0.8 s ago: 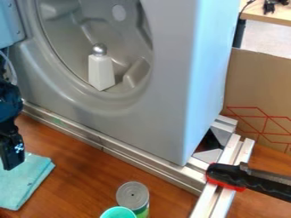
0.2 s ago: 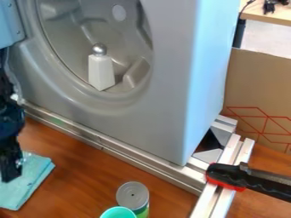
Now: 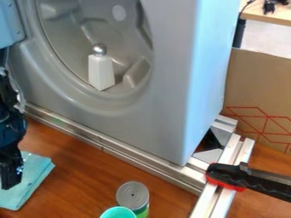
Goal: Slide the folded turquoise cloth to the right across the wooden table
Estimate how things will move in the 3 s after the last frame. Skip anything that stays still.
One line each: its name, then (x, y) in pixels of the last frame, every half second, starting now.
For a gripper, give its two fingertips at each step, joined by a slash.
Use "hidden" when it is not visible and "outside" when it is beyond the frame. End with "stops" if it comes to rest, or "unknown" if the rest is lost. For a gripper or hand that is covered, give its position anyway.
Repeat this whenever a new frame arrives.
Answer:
folded turquoise cloth: (14, 177) (16, 176) (19, 171) (36, 158) (46, 150) stops
black robot gripper: (10, 187)/(0, 171) (15, 192)/(0, 176) (20, 188)/(1, 173) (37, 173)/(21, 160) (46, 159)/(30, 146) (36, 147)/(19, 133) (23, 139)/(5, 124)

